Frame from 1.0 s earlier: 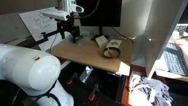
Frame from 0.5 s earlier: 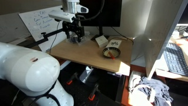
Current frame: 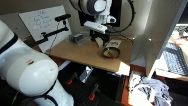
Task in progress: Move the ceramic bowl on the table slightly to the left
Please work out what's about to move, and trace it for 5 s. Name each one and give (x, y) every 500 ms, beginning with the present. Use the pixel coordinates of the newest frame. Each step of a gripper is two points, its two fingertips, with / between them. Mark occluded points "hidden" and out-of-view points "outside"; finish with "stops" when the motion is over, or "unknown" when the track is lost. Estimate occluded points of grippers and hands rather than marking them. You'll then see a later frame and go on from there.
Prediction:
ceramic bowl with dark rim: (111, 53) (111, 53) (111, 53) (111, 53) (111, 53) (111, 53) (111, 53) (110, 52) (110, 52) (107, 52) (102, 53)
red-orange stick utensil: (111, 55) (111, 55) (111, 55) (111, 55) (111, 55) (111, 55) (111, 55) (110, 55) (109, 54) (107, 54) (101, 55)
gripper: (103, 45)/(94, 41) (110, 47)/(102, 44) (111, 48)/(102, 44) (118, 49)/(109, 47) (121, 50)/(112, 48) (122, 51)/(114, 49) (122, 52)/(115, 51) (119, 54)/(116, 53) (117, 54)/(116, 54) (115, 53)/(114, 52) (110, 52)/(109, 52)

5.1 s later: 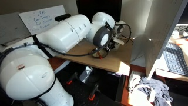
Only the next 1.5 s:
ceramic bowl with dark rim: (100, 53) (96, 54) (94, 54) (93, 54)
red-orange stick utensil: (100, 55) (97, 55) (94, 56) (93, 56)
gripper: (108, 52)/(107, 52) (103, 52)/(103, 52) (101, 52)/(100, 52) (100, 53)/(99, 52)

